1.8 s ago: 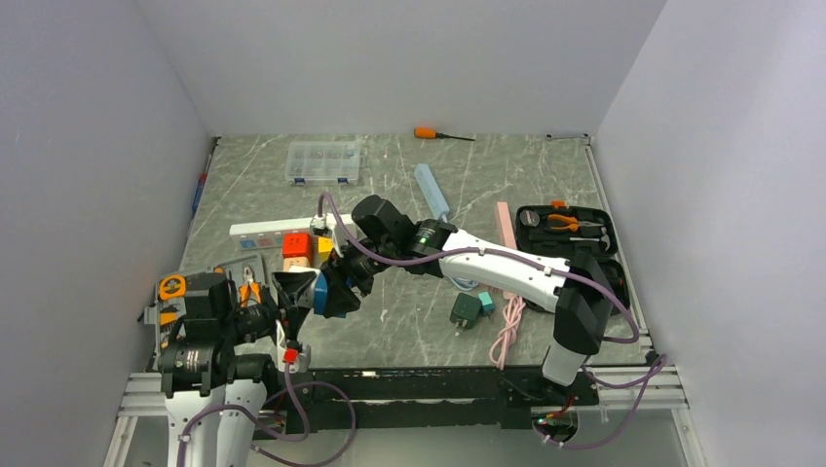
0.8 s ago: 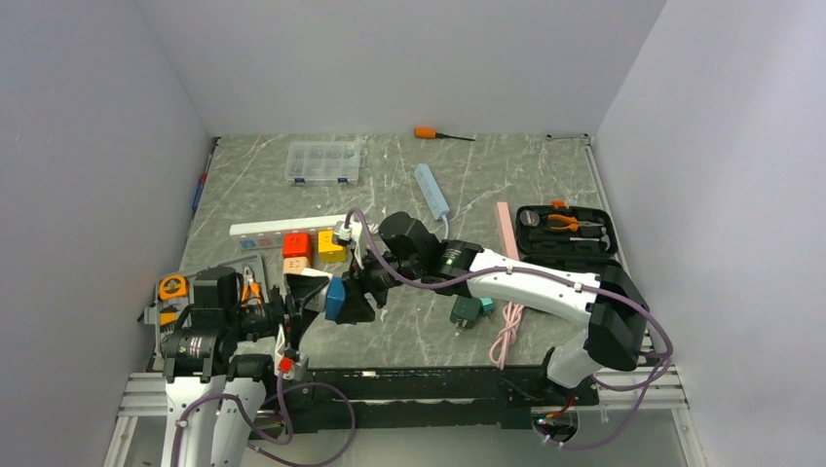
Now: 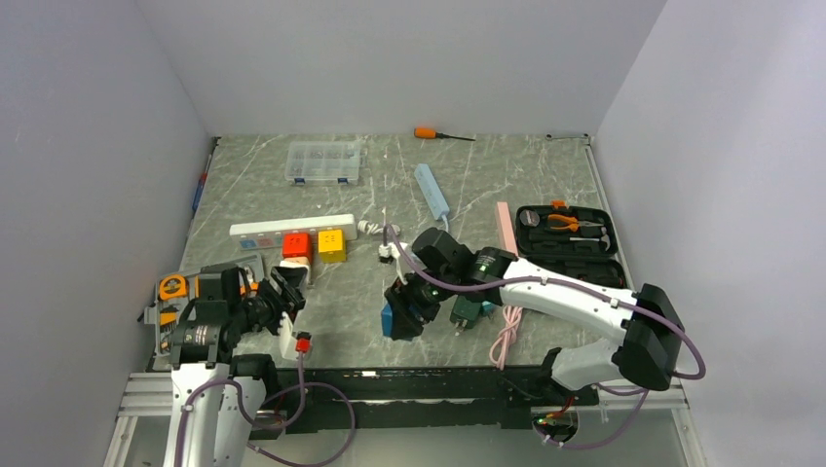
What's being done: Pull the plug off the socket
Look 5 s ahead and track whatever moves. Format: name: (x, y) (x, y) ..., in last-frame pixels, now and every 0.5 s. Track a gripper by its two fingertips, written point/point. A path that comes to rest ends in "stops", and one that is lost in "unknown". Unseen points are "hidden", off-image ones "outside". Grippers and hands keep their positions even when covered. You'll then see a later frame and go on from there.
blue cube adapter: (396, 320) (421, 296) hidden (445, 293) (445, 293) (445, 293) (445, 293) (445, 293) (445, 293) hidden hidden
white cube adapter: (292, 275) hidden hidden hidden hidden hidden hidden hidden (408, 330) stops
robot's left gripper: (306, 272)/(299, 292) (321, 253)/(319, 280) (342, 269)/(337, 295) (375, 283)/(367, 308) (397, 293)/(388, 316) (414, 308)/(409, 331) (418, 319)/(417, 340) (429, 311)/(429, 343) (406, 220)/(412, 250) (287, 200)/(312, 220) (259, 197)/(290, 217)
robot's right gripper: (393, 335)/(404, 318) (409, 301)/(429, 289) (419, 288)/(441, 280) (423, 294)/(458, 286) (453, 225)/(490, 230) (463, 235)/(499, 242) (463, 236)/(499, 242) (462, 235)/(498, 242) (449, 232)/(486, 235) (404, 281)/(406, 280) (378, 331)/(379, 331)

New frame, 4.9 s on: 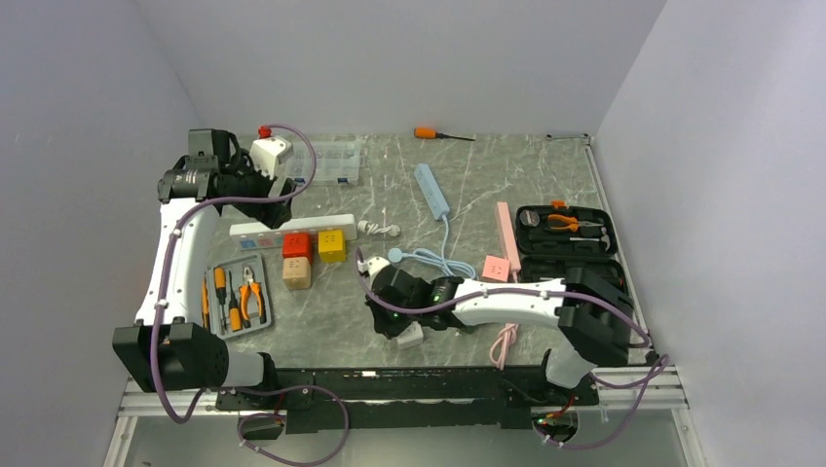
white cube adapter: (408, 332) hidden (448, 320) stops
white power strip: (293, 231) (293, 231) (293, 231) (293, 231) (295, 234) (326, 246) (339, 250) (340, 251) (340, 251) (333, 253) (325, 255)
red cube adapter: (297, 246) (297, 246) (297, 246) (297, 246) (301, 250) (333, 262) (352, 264) (356, 264) (355, 264) (349, 270) (341, 277)
tan cube adapter: (297, 272) (297, 272) (297, 272) (297, 272) (302, 275) (338, 288) (364, 286) (370, 285) (370, 283) (364, 292) (356, 301)
yellow cube adapter: (332, 245) (332, 245) (332, 245) (332, 245) (335, 246) (368, 255) (382, 249) (383, 246) (381, 245) (375, 249) (367, 253)
robot's left gripper: (260, 196)/(291, 216) (254, 204)/(284, 225) (250, 215)/(276, 239) (253, 209)/(271, 238) (269, 224)/(281, 244) (312, 244)/(317, 256) (325, 250)/(334, 260) (314, 266)/(335, 290) (311, 273)/(320, 281) (308, 274)/(315, 282) (291, 283)/(297, 292)
robot's right gripper: (377, 329)/(377, 329) (415, 332)/(415, 332) (409, 312)/(427, 304) (404, 306)/(424, 296) (410, 299)/(432, 290) (419, 299)/(440, 291) (422, 302)/(447, 293) (416, 305)/(446, 292) (409, 295)/(441, 282) (383, 285)/(416, 268) (353, 280)/(383, 263)

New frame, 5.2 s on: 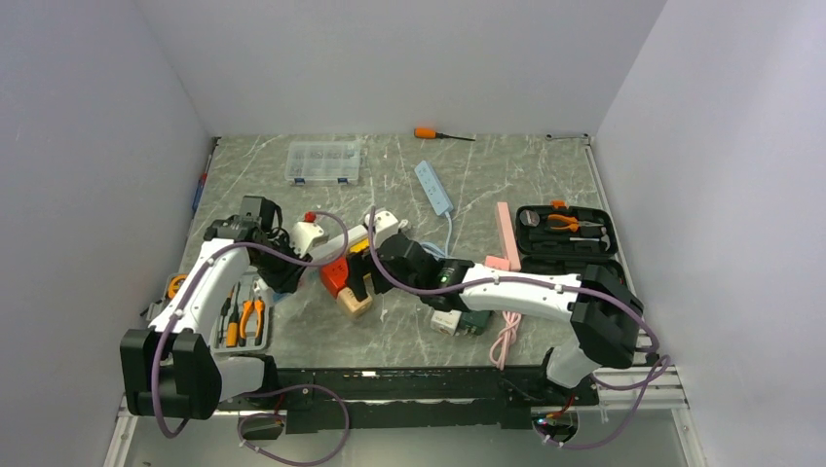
white power strip: (321, 254) (319, 250) (318, 251) (318, 249) (311, 248) (305, 250) (303, 249) (307, 250) (311, 250) stops
red cube adapter: (337, 276) (337, 267) (335, 270) (341, 275) (345, 277) (354, 283) (365, 293) hidden hidden hidden (334, 313)
tan cube adapter: (354, 301) (357, 292) (355, 295) (356, 293) (361, 297) (369, 303) (380, 314) (374, 325) (368, 334) (357, 335) (355, 334)
robot's left gripper: (289, 281)/(296, 289) (288, 274)/(295, 282) (287, 277)/(294, 285) (287, 274)/(294, 281) (284, 277)/(291, 285) (280, 276)/(288, 284) (272, 270)/(280, 279) (273, 272)/(281, 280) (283, 273)/(291, 280) stops
robot's right gripper: (346, 283)/(376, 265) (335, 291)/(365, 270) (324, 285)/(354, 262) (315, 281)/(344, 261) (320, 277)/(339, 263) (327, 283)/(346, 269) (353, 304)/(371, 289) (366, 320)/(384, 304) (332, 324)/(350, 308) (321, 329)/(347, 304) (328, 304)/(357, 276)

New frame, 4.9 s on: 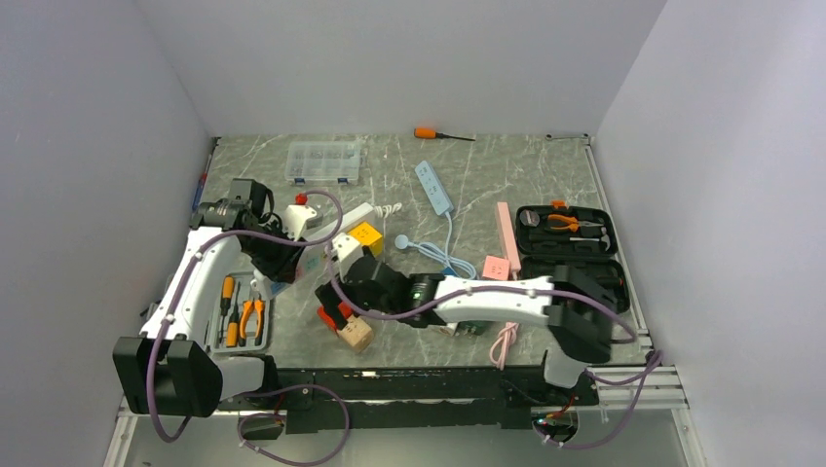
white power strip: (315, 248) (320, 249) (324, 250) (324, 253) (323, 254) (315, 249) (299, 240) (312, 235) stops
yellow cube adapter: (365, 240) (367, 243) (369, 252) (366, 257) (365, 256) (373, 259) (388, 271) hidden (406, 312) (406, 310) (418, 281)
robot's left gripper: (286, 272)/(294, 279) (287, 273)/(294, 281) (286, 280)/(293, 288) (286, 282)/(293, 291) (286, 283)/(293, 291) (289, 278)/(296, 286) (272, 263)/(281, 270) (286, 257)/(295, 263) (290, 255)/(299, 262) (282, 252)/(307, 273) (286, 253)/(309, 276)
robot's right gripper: (326, 310)/(354, 282) (377, 275)/(409, 255) (358, 260)/(388, 239) (354, 269)/(381, 249) (353, 263)/(372, 250) (359, 264)/(378, 251) (375, 276)/(395, 263) (383, 308)/(402, 294) (391, 311)/(411, 298) (389, 310)/(409, 297) (397, 298)/(418, 287)

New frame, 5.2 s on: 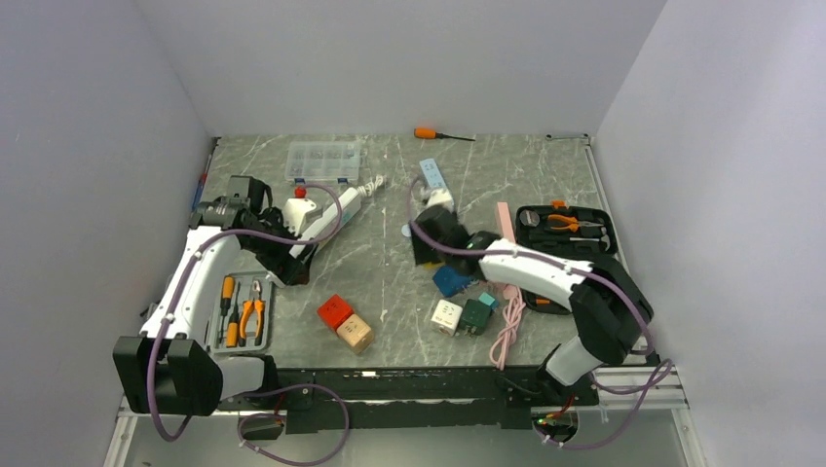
blue cube adapter: (449, 280) (447, 282) (445, 283) (445, 283) hidden hidden (424, 278) (427, 280) hidden hidden (438, 271)
yellow cube adapter: (432, 255) (460, 246) (476, 240) hidden hidden (476, 237) stops
robot's left gripper: (285, 258)/(308, 280) (283, 263)/(307, 286) (282, 268)/(307, 291) (282, 271)/(306, 294) (280, 270)/(305, 294) (275, 269)/(302, 292) (266, 262)/(296, 284) stops
robot's right gripper: (418, 252)/(441, 246) (457, 232)/(480, 232) (464, 237)/(489, 238) (445, 222)/(480, 221) (414, 263)/(444, 255) (402, 289)/(423, 280) (389, 309)/(405, 300) (435, 281)/(452, 279) (388, 271)/(393, 270) (419, 269)/(421, 268) (377, 304)/(380, 302)

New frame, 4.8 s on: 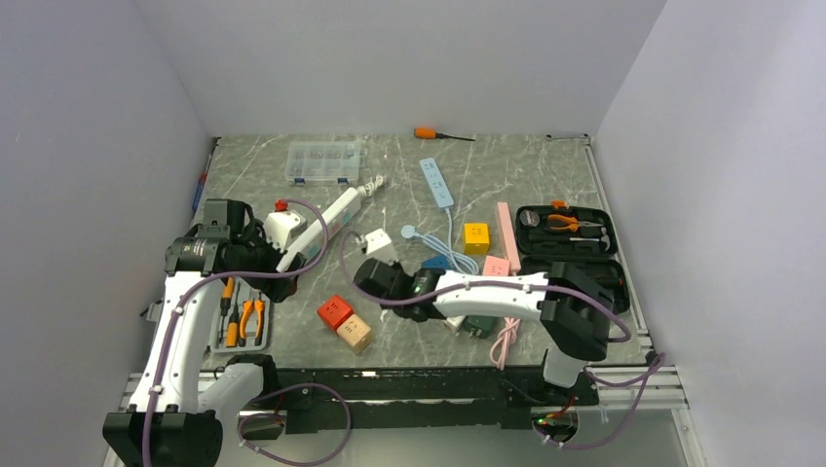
red cube adapter: (336, 312) (335, 317) (334, 324) (330, 325) (328, 327) (336, 333) stops
tan cube adapter: (355, 333) (347, 340) (337, 347) (323, 348) (312, 348) (313, 344) stops
robot's left gripper: (267, 266)/(295, 290) (260, 263)/(291, 285) (246, 250)/(281, 271) (242, 245)/(278, 265) (240, 243)/(276, 262) (238, 242)/(275, 259) (238, 242)/(275, 260) (241, 243)/(277, 262) stops
robot's right gripper: (385, 287)/(389, 285) (371, 322)/(373, 321) (352, 346)/(353, 344) (328, 340)/(335, 330) (322, 308)/(336, 291) (315, 307)/(328, 290) (352, 310)/(365, 295) (348, 327)/(363, 288) (345, 354)/(345, 314) (345, 360)/(343, 321) (338, 351)/(337, 327)

